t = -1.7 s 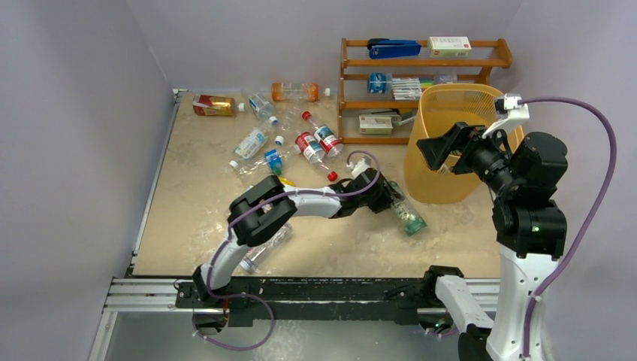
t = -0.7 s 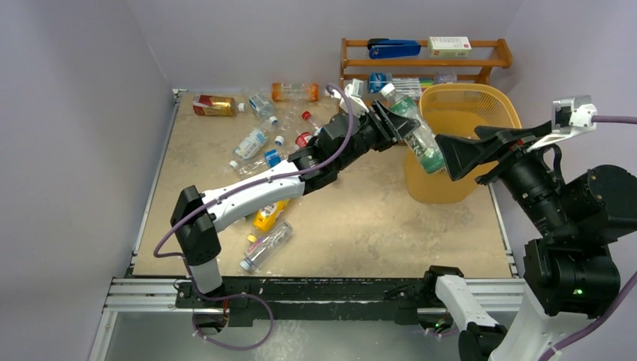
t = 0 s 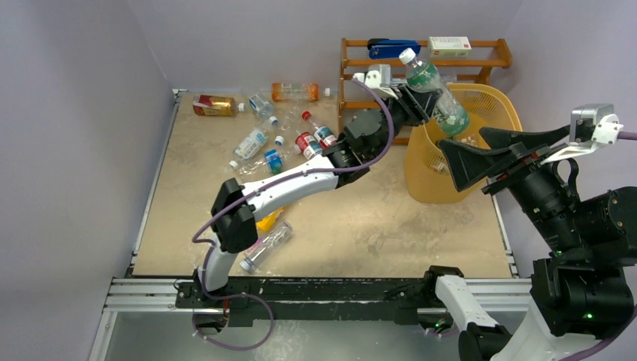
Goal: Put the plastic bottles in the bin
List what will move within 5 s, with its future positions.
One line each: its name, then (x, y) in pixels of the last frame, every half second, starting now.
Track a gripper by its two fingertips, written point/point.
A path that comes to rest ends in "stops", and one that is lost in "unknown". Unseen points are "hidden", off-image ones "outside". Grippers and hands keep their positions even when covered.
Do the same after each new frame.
green tea bottle with white cap: (436, 94) (445, 118) (455, 143) stops
red-label bottle with red cap: (314, 153) (314, 153) (314, 153) (314, 153) (314, 153) (313, 152) (312, 150) (309, 151) (309, 154) (309, 155) (316, 131)
left gripper: (441, 93)/(424, 115) (432, 90)/(420, 116) (422, 88)/(416, 117) (365, 116)/(360, 142) (307, 145)/(303, 169) (285, 165)/(282, 186) (279, 176)/(274, 197) (278, 179)/(273, 201) (279, 180)/(274, 201) stops
right gripper: (439, 141)/(459, 191) (434, 140)/(455, 187) (429, 139)/(451, 183) (377, 142)/(397, 174) (325, 146)/(343, 165) (307, 145)/(316, 170) (306, 150)/(313, 177) (312, 151)/(320, 178) (319, 148)/(327, 175) (323, 154)/(331, 179) (335, 143)/(340, 168)

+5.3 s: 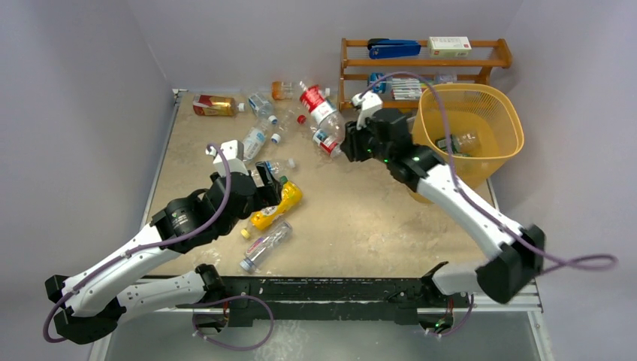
red-label bottle with red cap: (321, 112) (392, 92) (446, 85) (444, 126) (443, 153) (443, 153) hidden hidden hidden hidden hidden
clear bottle with pale cap: (267, 246) (267, 246) (267, 246) (267, 246) (267, 246) (267, 246) (267, 246) (269, 250) (289, 243) (316, 206) (370, 150)
left gripper: (282, 182)/(278, 203) (286, 184)/(282, 204) (291, 185)/(286, 205) (296, 190)/(292, 210) (305, 197)/(302, 218) (311, 207)/(304, 226) (295, 224)/(303, 236) (282, 231)/(299, 241) (294, 221)/(313, 229) (315, 182)/(336, 183) (382, 116)/(364, 131)
right gripper: (346, 131)/(348, 158) (406, 115)/(400, 144) (449, 103)/(439, 133) (436, 107)/(437, 132) (412, 124)/(425, 144) (397, 141)/(414, 162) (392, 149)/(410, 169) (391, 150)/(409, 170) (390, 156)/(408, 175) (389, 165)/(408, 187) (420, 143)/(436, 178)

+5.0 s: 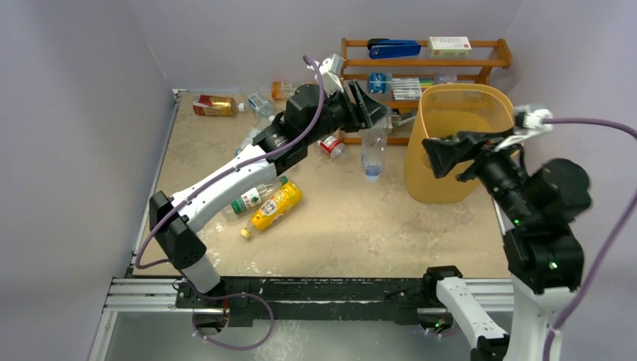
clear bottle with pale cap: (374, 146) (410, 105) (434, 97) (439, 132) (437, 128) stops
yellow bottle: (274, 208) (274, 208) (274, 208) (274, 208) (274, 208) (274, 208) (274, 209) (274, 211) (286, 214) (309, 202) (338, 180)
left gripper: (387, 111)/(366, 127) (407, 73)/(387, 96) (423, 64)/(406, 91) (424, 82)/(405, 105) (359, 100)/(347, 124) (302, 179)/(314, 188) (288, 195)/(305, 203) (283, 194)/(303, 202) (286, 197)/(306, 202) (305, 183)/(325, 184) (346, 156)/(334, 165)
right gripper: (423, 141)/(438, 178) (434, 140)/(451, 185) (436, 142)/(455, 189) (424, 147)/(445, 187) (407, 148)/(430, 181) (386, 155)/(409, 179) (373, 180)/(396, 195) (370, 186)/(392, 201) (369, 186)/(391, 201) (368, 189)/(390, 205) (362, 191)/(385, 207)

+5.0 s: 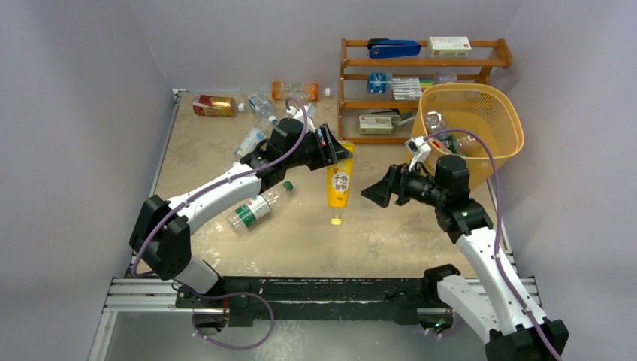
yellow bottle: (340, 179) (349, 174) (349, 173) (351, 166) (372, 143) (419, 101) (461, 100) (464, 121) (466, 137) stops
left gripper: (350, 154)/(333, 165) (358, 147)/(340, 158) (356, 146)/(338, 158) (340, 141)/(321, 155) (318, 145)/(300, 160) (297, 156)/(284, 171) (289, 162)/(279, 177) (288, 166)/(280, 182) (290, 170)/(285, 187) (288, 181)/(292, 195) (272, 195)/(291, 200)
right gripper: (361, 191)/(384, 207) (344, 184)/(366, 198) (338, 175)/(360, 187) (340, 168)/(363, 183) (359, 146)/(380, 163) (403, 104)/(417, 122) (450, 92)/(465, 108) (453, 93)/(474, 111) (420, 116)/(439, 137) (379, 161)/(402, 179) (377, 173)/(400, 190)

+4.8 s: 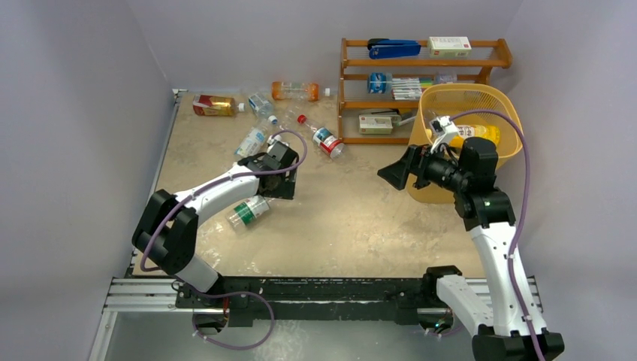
green-label bottle with green cap: (255, 207) (259, 208) (268, 210) (288, 205) (317, 197) (338, 193) (344, 193) (355, 188) (383, 174) (411, 161) (439, 148)
left gripper: (276, 195)/(293, 199) (266, 195)/(289, 200) (262, 200)/(286, 204) (282, 195)/(295, 200) (319, 182)/(312, 190) (342, 175)/(325, 185) (345, 173)/(325, 186) (338, 170)/(315, 185) (324, 168)/(303, 183) (311, 166)/(291, 182) (298, 164)/(279, 180)
right gripper: (377, 173)/(400, 189) (376, 174)/(398, 192) (376, 176)/(397, 193) (365, 182)/(387, 197) (347, 190)/(371, 203) (330, 198)/(353, 209) (328, 198)/(350, 209) (340, 189)/(362, 201) (366, 170)/(388, 184) (392, 151)/(414, 166) (418, 132)/(441, 149)

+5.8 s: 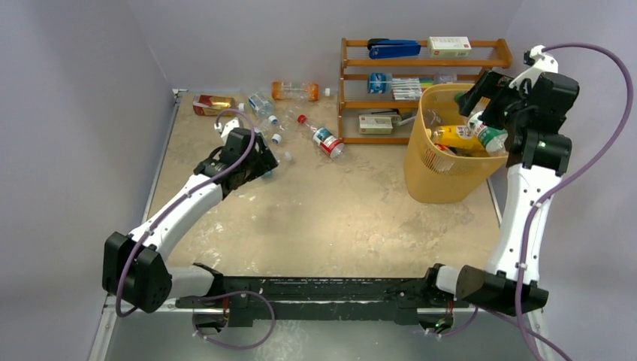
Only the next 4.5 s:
small blue-label bottle: (261, 170) (261, 170) (262, 170) (261, 169) (261, 168) (259, 175) (256, 186) (257, 196) (259, 201) (263, 203)
left gripper: (277, 162)/(261, 178) (272, 157)/(252, 186) (268, 156)/(249, 189) (264, 156)/(251, 188) (260, 156)/(253, 188) (262, 164)/(254, 194) (275, 180)/(261, 203) (272, 180)/(251, 213) (248, 177)/(237, 212) (251, 187)/(242, 225)
right gripper: (459, 103)/(482, 122) (434, 120)/(453, 140) (419, 131)/(437, 151) (415, 135)/(433, 155) (410, 139)/(429, 159) (406, 142)/(425, 162) (394, 151)/(415, 169) (366, 164)/(388, 179) (350, 173)/(373, 186) (337, 179)/(359, 190)

